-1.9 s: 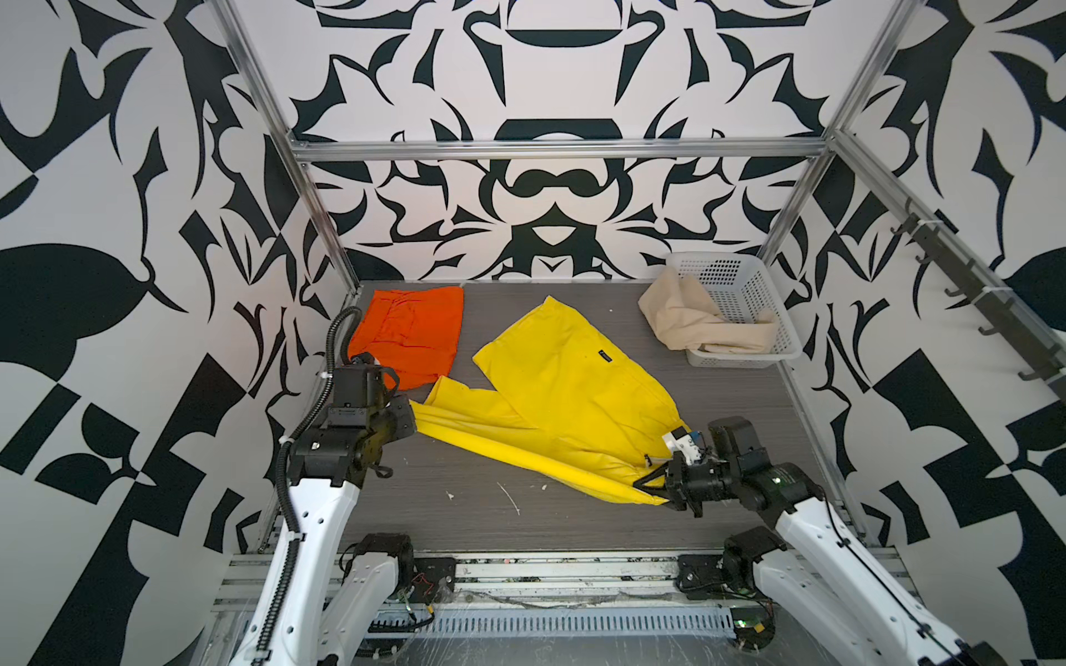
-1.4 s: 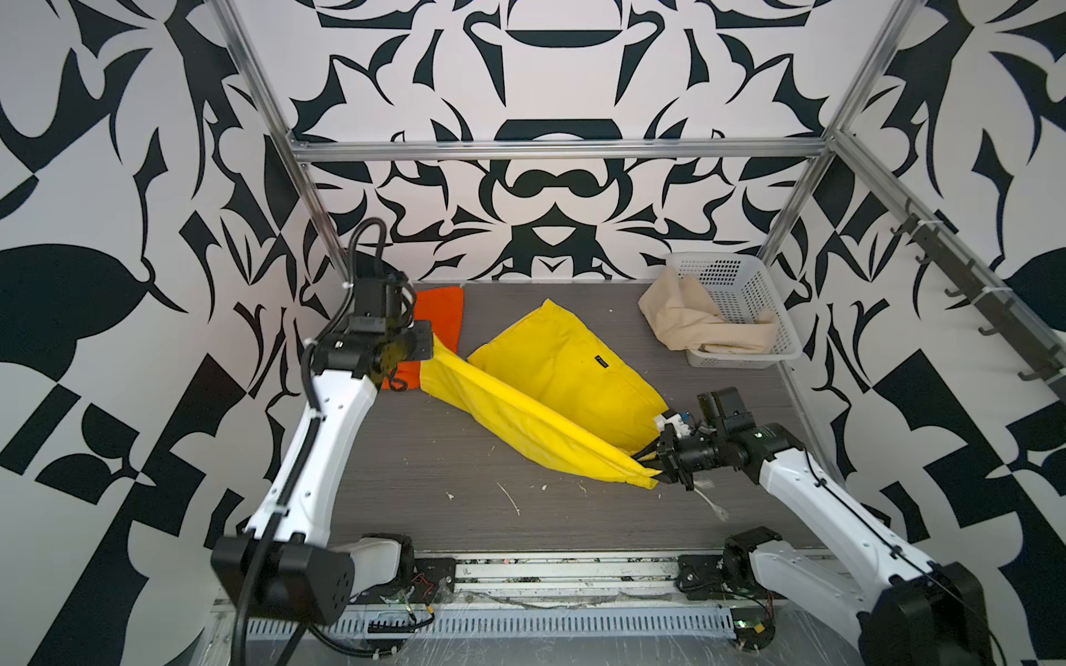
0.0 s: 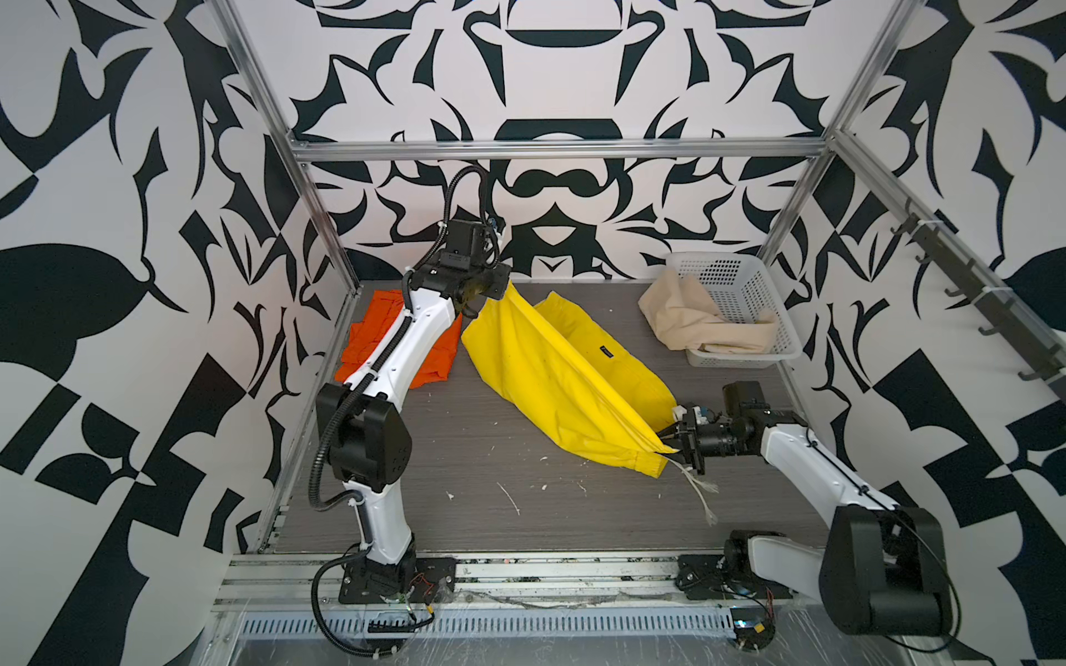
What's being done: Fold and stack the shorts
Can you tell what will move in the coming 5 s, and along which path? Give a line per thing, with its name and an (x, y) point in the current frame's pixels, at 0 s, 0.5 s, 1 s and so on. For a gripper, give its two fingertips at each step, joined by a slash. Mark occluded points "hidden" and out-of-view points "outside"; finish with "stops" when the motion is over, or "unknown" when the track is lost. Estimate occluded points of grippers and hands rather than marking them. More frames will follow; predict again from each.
yellow shorts: (568, 381) (585, 375) (591, 376) (591, 377) (581, 393) (564, 418) stops
robot's left gripper: (494, 270)/(495, 270) (533, 262)/(538, 263) (517, 288)/(540, 296) (531, 328)/(552, 330) (505, 383)/(526, 379) (473, 401)/(498, 393) (468, 357)/(485, 351) (483, 362)/(497, 357) (487, 360)/(500, 354) (495, 361)/(499, 359) (495, 342)/(496, 341)
robot's right gripper: (644, 443)/(645, 445) (660, 424)/(661, 436) (692, 393)/(698, 420) (646, 398)/(664, 416) (634, 425)/(654, 443) (630, 413)/(654, 419) (588, 388)/(607, 376) (585, 401)/(596, 391) (589, 395)/(591, 393) (588, 395)/(588, 395) (591, 399)/(601, 386)

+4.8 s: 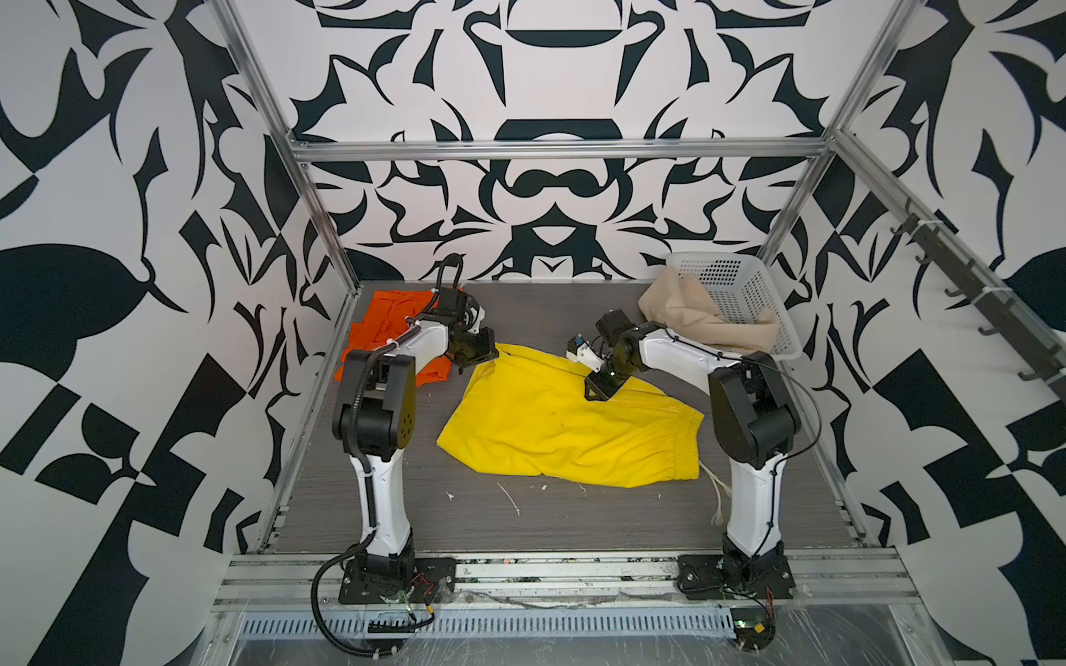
yellow shorts: (563, 421) (556, 417) (548, 412) (544, 400) (542, 387) (546, 391) (546, 391) (578, 411) (586, 417) stops
robot's left gripper: (496, 354)/(497, 354) (495, 340)/(495, 339) (493, 319)/(494, 319) (486, 309)/(487, 308) (481, 299)/(488, 298) (471, 313)/(489, 310) (478, 390)/(494, 383) (483, 427)/(501, 418) (475, 395)/(492, 389) (480, 417)/(492, 415) (470, 412)/(471, 412)
robot's right gripper: (586, 398)/(593, 390) (600, 402)/(612, 385) (606, 397)/(610, 389) (617, 375)/(617, 375) (608, 367)/(615, 362) (613, 342)/(634, 331) (588, 405)/(605, 407) (636, 422)/(656, 428) (604, 405)/(623, 406) (602, 413)/(620, 415) (608, 411)/(627, 414)

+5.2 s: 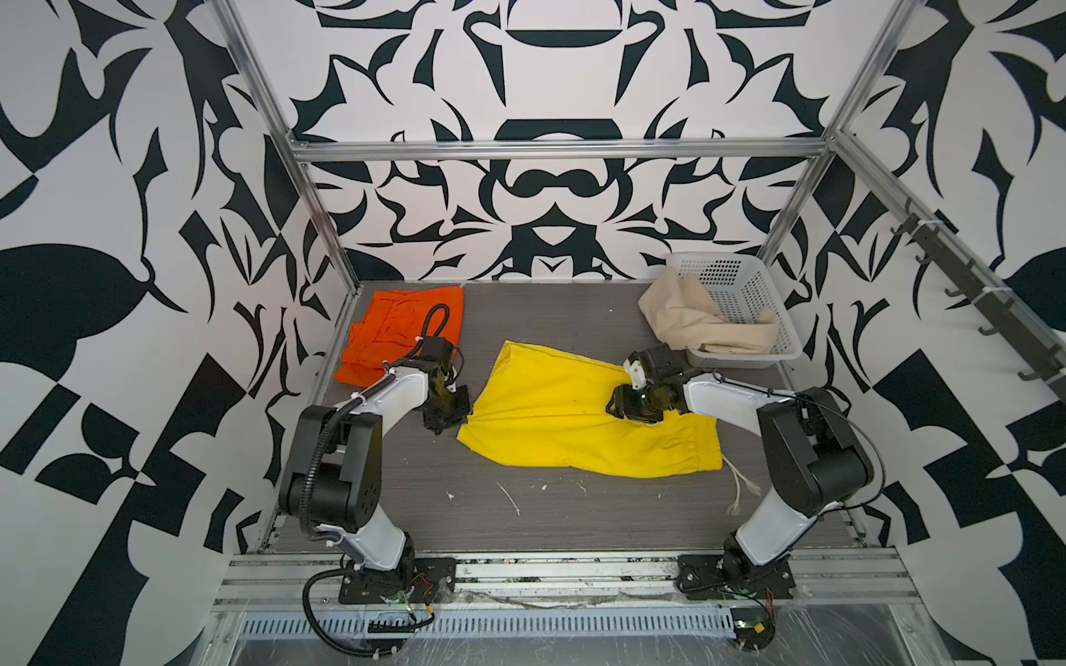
yellow shorts: (585, 416) (585, 416) (585, 416) (582, 415) (571, 410) (569, 410) (560, 415) (550, 419) stops
robot's left gripper: (463, 421)/(465, 420) (467, 377)/(483, 372) (495, 353)/(513, 348) (509, 351)/(513, 350) (493, 325)/(505, 323) (506, 338)/(524, 335) (503, 387)/(521, 383) (468, 402)/(489, 396) (566, 378)/(591, 391) (655, 451)/(663, 481) (659, 449)/(664, 471)
robot's right gripper: (608, 410)/(627, 414) (606, 399)/(626, 403) (603, 408)/(622, 412) (601, 406)/(620, 409) (599, 403)/(617, 408) (609, 387)/(627, 391) (637, 425)/(657, 433) (606, 431)/(626, 436) (681, 386)/(698, 400) (701, 411)/(712, 430) (698, 414)/(708, 435)

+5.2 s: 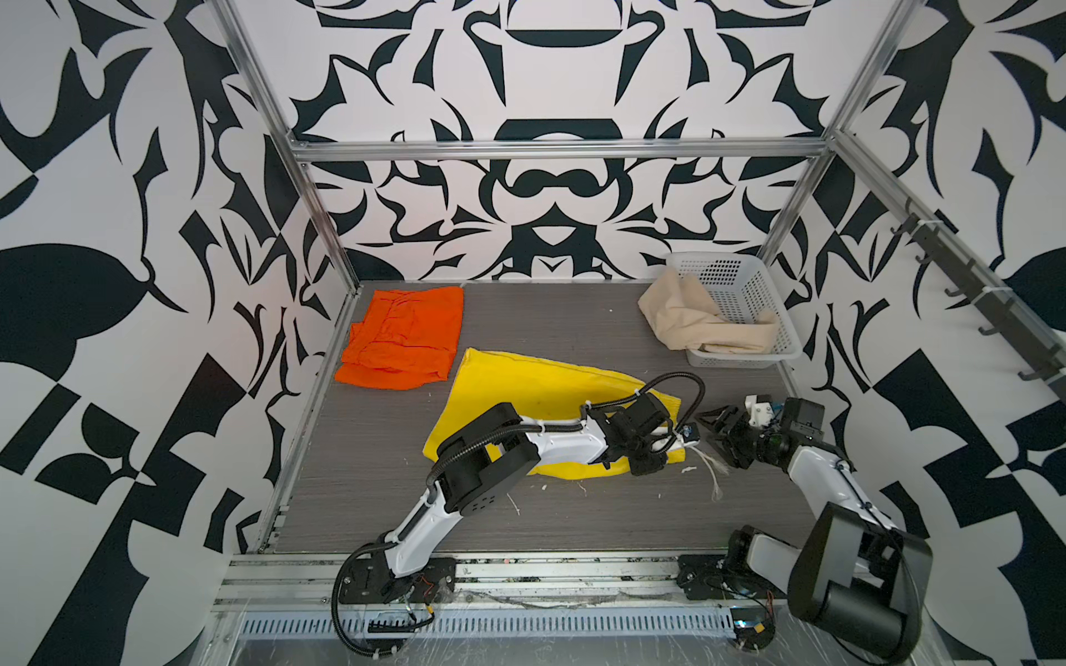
yellow shorts: (546, 418) (541, 416) (536, 415) (538, 415) (571, 425) (620, 425) (615, 421) (591, 430) stops
robot's left gripper: (661, 449)/(663, 458) (641, 435)/(643, 440) (646, 431)/(649, 436) (637, 423)/(647, 442) (564, 382)/(584, 388) (507, 409)/(525, 404) (519, 428)/(531, 421) (532, 422)/(539, 417) (525, 422)/(539, 413) (506, 422)/(525, 408) (518, 432)/(534, 416)
robot's right gripper: (696, 416)/(706, 437) (684, 417)/(687, 443) (655, 412)/(659, 438) (643, 419)/(643, 423) (670, 402)/(672, 405) (700, 374)/(705, 375) (667, 362)/(672, 362) (611, 374)/(616, 372) (538, 411)/(561, 403) (550, 390)/(575, 387) (575, 425)/(586, 426)

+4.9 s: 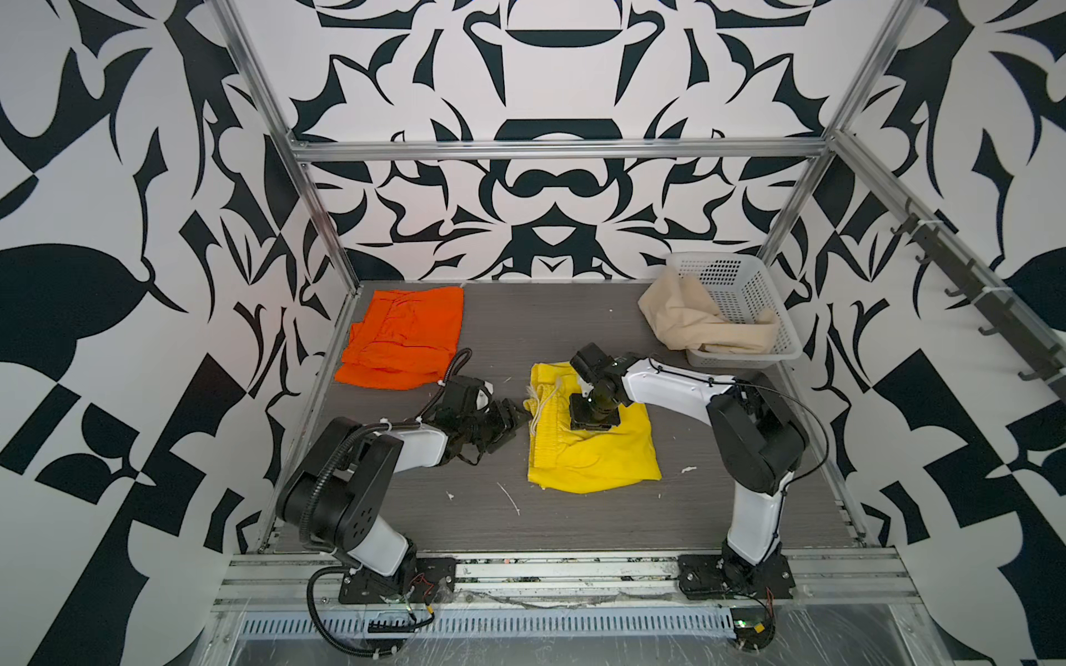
yellow shorts: (590, 431) (591, 428) (591, 427) (572, 410) (525, 373) (488, 345) (468, 330) (447, 314) (438, 311) (427, 317) (416, 326)
robot's left gripper: (515, 433)/(532, 417) (537, 430)/(552, 415) (551, 429)/(557, 424) (552, 391)/(556, 389) (504, 339)/(510, 340) (473, 308)/(478, 309) (450, 296)/(455, 298) (437, 284)/(443, 286) (427, 284)/(433, 286) (415, 286)/(421, 288) (399, 300)/(405, 301)
robot's right gripper: (573, 426)/(586, 427) (575, 423)/(584, 424) (573, 422)/(582, 423) (593, 386)/(615, 393) (607, 407)/(629, 414) (605, 413)/(627, 420) stops

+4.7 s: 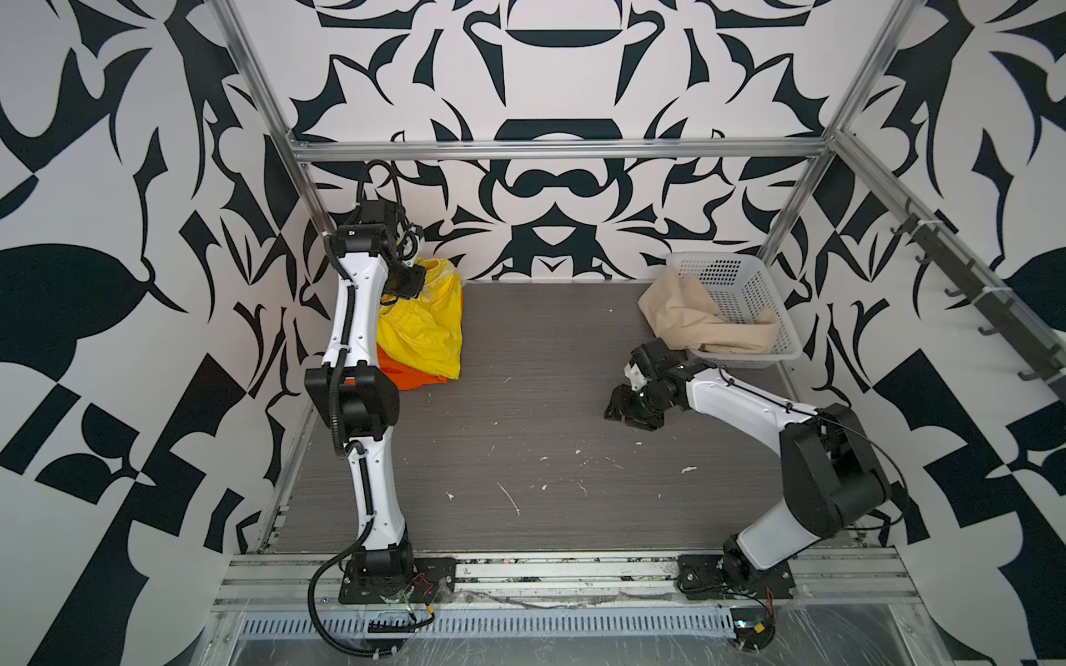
yellow shorts: (421, 321) (412, 330) (406, 333) stops
beige shorts: (698, 318) (698, 318) (698, 318) (698, 318) (698, 318) (698, 318) (700, 317) (709, 312) (691, 301) (605, 360) (555, 410)
robot's left gripper: (407, 290)/(413, 291) (391, 306)/(402, 308) (348, 289)/(382, 295) (384, 319)/(413, 319) (398, 327)/(427, 323) (467, 295)/(499, 299) (493, 348)/(521, 347) (501, 344)/(528, 344) (506, 333)/(533, 336) (514, 341)/(539, 351) (476, 374)/(507, 375)
robot's right gripper: (604, 417)/(624, 423) (603, 415)/(622, 421) (601, 409)/(620, 416) (601, 408)/(620, 414) (605, 396)/(625, 401) (672, 333)/(697, 339) (687, 328)/(718, 332) (705, 310)/(705, 310) (722, 234)/(722, 234) (619, 294)/(623, 294) (604, 363)/(631, 361)

